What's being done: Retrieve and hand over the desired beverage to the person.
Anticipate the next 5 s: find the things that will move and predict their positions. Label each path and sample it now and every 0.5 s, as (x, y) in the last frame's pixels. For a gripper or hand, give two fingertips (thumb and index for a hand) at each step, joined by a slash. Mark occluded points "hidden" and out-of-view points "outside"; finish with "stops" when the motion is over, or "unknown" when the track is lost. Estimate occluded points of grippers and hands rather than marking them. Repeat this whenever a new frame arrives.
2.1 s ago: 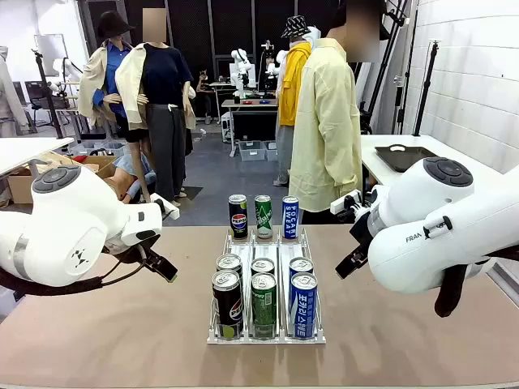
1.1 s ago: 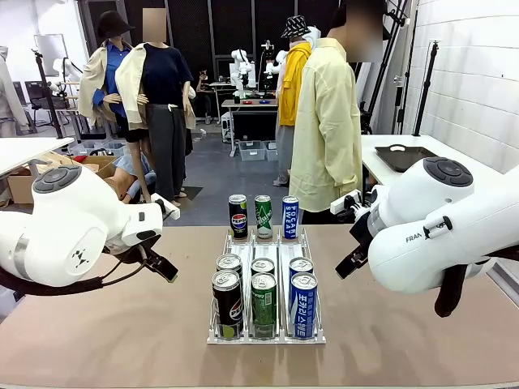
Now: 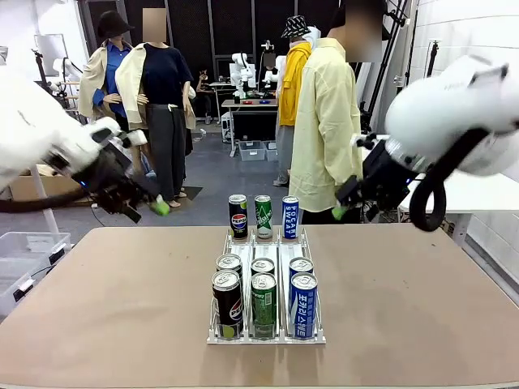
black tray: (412, 159) (412, 159) (412, 159) (414, 157) (414, 146) (394, 136) (358, 138) (313, 149) (286, 160) (268, 167) (260, 169)
hand on the left: outside outside (436, 165)/(432, 172) (434, 162)/(430, 170) (429, 150)/(425, 157) (391, 139)/(386, 147) (331, 139)/(328, 148) (270, 147)/(268, 156) (238, 157)/(238, 165) (221, 165)/(221, 172) (212, 166)/(213, 174)
hand on the right: outside outside outside outside (402, 127)/(405, 134) (397, 122)/(399, 128) (381, 126)/(385, 131) (353, 137)/(357, 144) (331, 150)/(335, 159) (313, 158)/(317, 167) (307, 159)/(311, 168)
robot's left gripper: (165, 213)/(140, 220) (116, 170)/(103, 199) (59, 161)/(57, 194) (57, 162)/(56, 195) (59, 162)/(59, 195) (64, 160)/(69, 196) stops
robot's right gripper: (368, 219)/(336, 216) (398, 189)/(381, 161) (440, 183)/(442, 146) (440, 188)/(442, 151) stops

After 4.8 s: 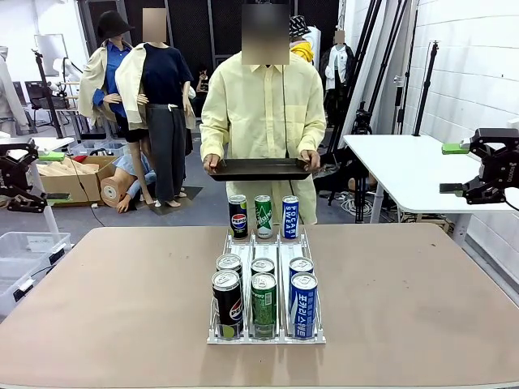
black tray: (260, 169) (259, 169) (264, 170) (266, 172) (267, 173) (267, 173) (268, 173) stops
black Pepsi can: (238, 216) (238, 216) (238, 216) (238, 216) (238, 216) (238, 216) (238, 216) (238, 216) (238, 205) (236, 190) (232, 150)
hand on the left: (212, 166)/(213, 173) (212, 167)/(212, 174) (216, 168)/(216, 175) (219, 169)/(218, 177) (220, 169)/(218, 178) (221, 171)/(217, 182) (234, 189)/(222, 199) (246, 206)/(226, 216) (248, 199)/(227, 209) (246, 182)/(225, 194) (242, 143)/(222, 154)
hand on the right: (307, 160)/(311, 169) (307, 158)/(311, 168) (311, 163)/(315, 173) (313, 166)/(317, 174) (315, 168)/(318, 175) (316, 169)/(320, 176) stops

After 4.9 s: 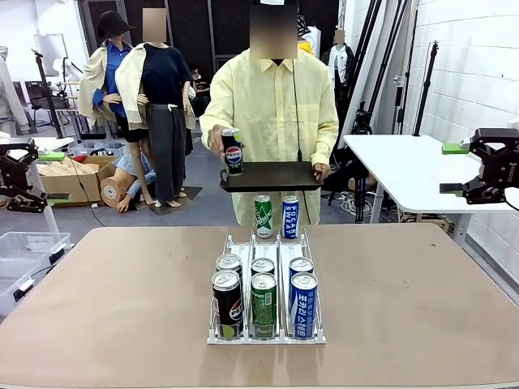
black Pepsi can: (233, 152) (230, 142) (230, 139) (232, 159) (233, 179) (236, 204) (238, 216) stops
hand on the left: (242, 145)/(222, 156) (241, 136)/(220, 147) (241, 133)/(220, 144) (242, 153)/(221, 165) (244, 173)/(223, 186) (246, 197)/(225, 209) (248, 209)/(226, 219) (248, 210)/(225, 220) (243, 203)/(222, 214) (231, 187)/(218, 197) (219, 171)/(213, 180)
robot's left gripper: (65, 160)/(69, 197) (65, 160)/(69, 197) (65, 160)/(69, 197) (65, 160)/(69, 197) (65, 160)/(69, 197) (65, 160)/(69, 197) (65, 160)/(69, 197) (65, 160)/(69, 197) (65, 160)/(69, 197) (65, 160)/(69, 197) (93, 165)/(92, 199)

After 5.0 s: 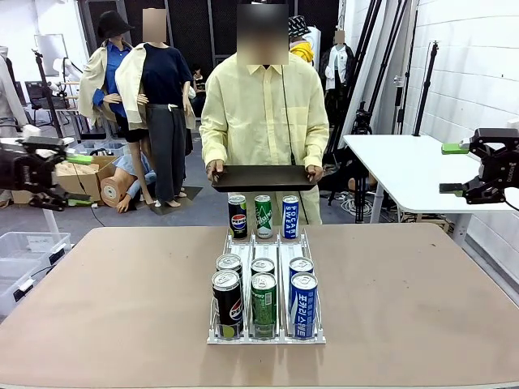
robot's left gripper: (93, 165)/(92, 199) (147, 194)/(129, 220) (184, 233)/(155, 244) (211, 250)/(175, 252) (227, 254)/(188, 250) (231, 272)/(192, 266) (239, 280)/(200, 272) (243, 283)/(204, 275) (243, 285)/(205, 276) (243, 290)/(205, 280) (247, 292)/(209, 283)

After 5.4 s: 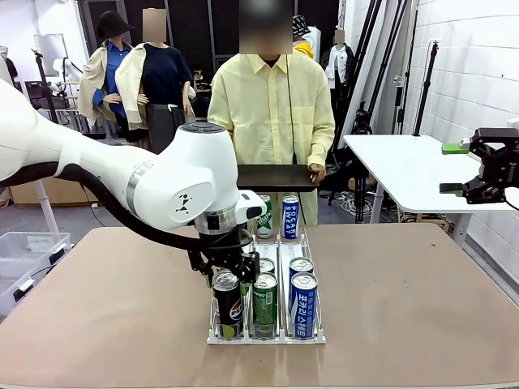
black tray: (266, 177) (266, 177) (266, 177) (266, 177) (266, 177) (266, 176) (266, 174) (267, 172) (268, 170) (269, 166) (270, 163)
black Pepsi can: (228, 305) (227, 304) (227, 304) (226, 304) (206, 267) (186, 231) (143, 221) (96, 228) stops
black Pepsi can: (231, 286) (231, 286) (231, 286) (231, 286) (230, 294) (229, 302) stops
hand on the left: (219, 169)/(217, 179) (219, 169)/(217, 179) (219, 169)/(217, 179) (219, 169)/(217, 179) (218, 169)/(216, 178) (218, 168)/(216, 178) (217, 167)/(215, 176) (216, 165)/(215, 175) (218, 162)/(216, 172) (218, 158)/(217, 168) (219, 154)/(217, 165)
hand on the right: (315, 171)/(317, 181) (315, 171)/(317, 181) (315, 171)/(317, 181) (315, 171)/(317, 181) (315, 170)/(317, 180) (315, 170)/(316, 179) (315, 168)/(317, 177) (315, 165)/(318, 175) (317, 163)/(320, 173) (320, 159)/(322, 170) (322, 155)/(325, 167)
robot's left gripper: (246, 291)/(213, 284) (242, 294)/(217, 287) (242, 293)/(217, 287) (242, 293)/(217, 287) (237, 264)/(211, 258) (215, 217)/(187, 212) (161, 204)/(133, 198) (111, 215)/(82, 211) (112, 219)/(83, 215) stops

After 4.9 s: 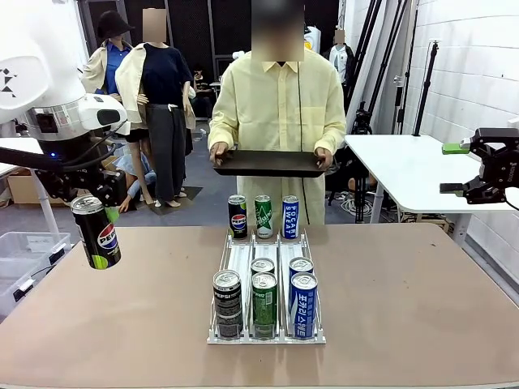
black tray: (269, 163) (268, 167) (265, 177) (266, 194) (267, 202) (265, 202) (264, 203) (266, 205) (268, 206) stops
black Pepsi can: (96, 232) (96, 232) (96, 232) (96, 232) (96, 232) (96, 232) (96, 232) (111, 219) (145, 198) (177, 194) (209, 190)
hand on the left: (219, 154)/(217, 165) (212, 157)/(209, 168) (202, 168)/(197, 179) (199, 186)/(191, 194) (198, 195)/(188, 201) (195, 195)/(185, 202) (194, 195)/(184, 202) (196, 196)/(186, 202) (197, 198)/(187, 204) stops
hand on the right: (321, 156)/(324, 167) (324, 157)/(327, 170) (327, 167)/(331, 178) (335, 184)/(339, 194) (338, 191)/(343, 200) (337, 190)/(342, 199) (336, 191)/(341, 200) (338, 194)/(343, 203) stops
robot's left gripper: (112, 219)/(83, 215) (112, 219)/(83, 215) (112, 219)/(83, 215) (112, 219)/(83, 215) (112, 219)/(83, 215) (112, 219)/(83, 215) (112, 219)/(83, 215) (118, 214)/(89, 210) (170, 171)/(143, 169) (210, 160)/(185, 158) (234, 170)/(211, 167)

